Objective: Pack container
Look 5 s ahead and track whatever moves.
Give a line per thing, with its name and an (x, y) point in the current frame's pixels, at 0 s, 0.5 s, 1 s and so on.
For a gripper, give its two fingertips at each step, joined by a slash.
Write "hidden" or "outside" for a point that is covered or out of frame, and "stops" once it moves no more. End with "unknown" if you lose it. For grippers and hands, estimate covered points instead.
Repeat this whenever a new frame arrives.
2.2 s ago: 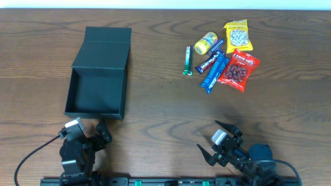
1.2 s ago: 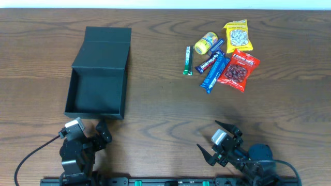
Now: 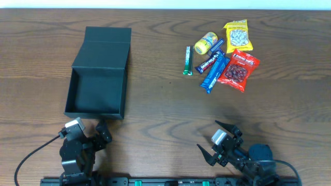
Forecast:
black box with open lid: (99, 73) (99, 73) (99, 73) (99, 73) (99, 73) (99, 73) (99, 73) (99, 73) (99, 73) (113, 70) (135, 65)
left gripper: (99, 123)/(103, 120) (99, 123)/(103, 120) (99, 123)/(103, 120) (100, 121)/(104, 117) (102, 117)/(106, 114) (104, 113)/(107, 110) (108, 107)/(112, 105) (114, 101)/(118, 99) (120, 94)/(124, 94) (134, 89)/(139, 89) (155, 85)/(159, 86)

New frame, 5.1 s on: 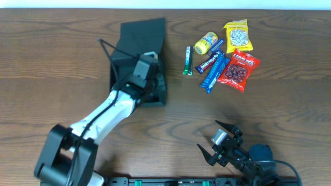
black box with open lid: (140, 64) (148, 62) (154, 61) (154, 61) (154, 61) (156, 61) (161, 62) stops
left gripper: (159, 84)/(163, 85) (170, 82)/(175, 83) (179, 79)/(184, 79) (158, 75)/(162, 76) (139, 79)/(142, 80) (135, 83)/(138, 83) (138, 84)/(142, 85) (138, 86)/(140, 87) (136, 88)/(138, 90) (135, 91)/(135, 94) (134, 94)/(134, 97)
right gripper: (197, 144)/(215, 121) (197, 144)/(215, 121) (197, 144)/(215, 121) (197, 144)/(215, 121) (197, 144)/(215, 121) (197, 144)/(215, 121) (197, 144)/(215, 121) (197, 144)/(215, 120) (196, 143)/(214, 120) (193, 143)/(212, 119) (194, 136)/(204, 115)

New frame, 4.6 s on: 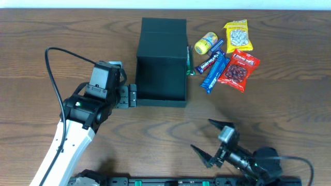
bright blue snack bar: (215, 73) (215, 73) (215, 73) (215, 73) (215, 73) (215, 73) (215, 73) (215, 73) (216, 76) (213, 69) (184, 60)
left gripper: (134, 94)/(134, 97) (134, 93)/(134, 96) (135, 89)/(135, 92) (137, 86)/(137, 89) (137, 86)/(137, 89) (137, 86)/(137, 89) (137, 86)/(137, 89) (137, 85)/(137, 89) (137, 85)/(137, 88) (133, 83)/(133, 86) (117, 77)/(117, 80)
right gripper: (190, 145)/(208, 119) (196, 129)/(205, 110) (206, 97)/(205, 81) (214, 71)/(205, 59) (216, 74)/(206, 62) (218, 77)/(206, 65) (219, 78)/(208, 68) (219, 78)/(209, 71) (220, 80)/(211, 74) (218, 71)/(208, 67) (190, 63)/(179, 62)

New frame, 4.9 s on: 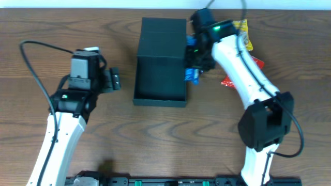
bright blue snack bar: (192, 59) (152, 65) (147, 79) (145, 82) (146, 81) (146, 81) (145, 81) (142, 81) stops
right gripper: (198, 61)/(187, 60) (159, 67)/(147, 69) (153, 81)/(142, 81) (151, 83)/(140, 83) (152, 83)/(139, 82) (152, 85)/(142, 85) (152, 88)/(144, 87) (151, 89)/(144, 88) (153, 85)/(146, 84) (193, 57)/(184, 53) (228, 43)/(215, 35)

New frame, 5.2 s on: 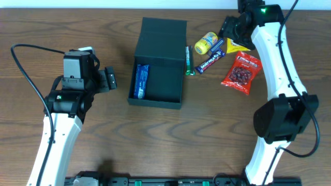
yellow candy bag: (238, 36) (238, 36) (238, 36) (238, 36) (239, 36) (239, 34) (240, 32) (228, 33) (199, 37) (171, 58) (159, 82)
right gripper: (237, 43)/(221, 34) (240, 33)/(221, 26) (241, 30)/(219, 26) (242, 35)/(220, 33) (242, 36)/(223, 35) (242, 35)/(225, 34) (241, 34)/(228, 34) (230, 35)/(219, 34) (202, 40)/(193, 35) (175, 61)/(167, 56) (163, 84)/(154, 79)

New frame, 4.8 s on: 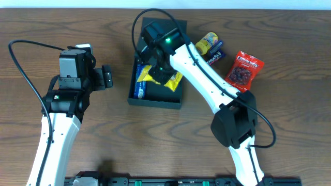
yellow candy bag: (160, 77) (158, 89) stops
right gripper: (164, 80)/(155, 75) (161, 91)/(152, 85) (162, 87)/(151, 81) (162, 93)/(152, 87) (163, 97)/(153, 90) (161, 93)/(151, 86) (159, 91)/(150, 83) (161, 95)/(152, 87) (160, 96)/(151, 88) (160, 90)/(151, 82) (199, 75)/(190, 68)

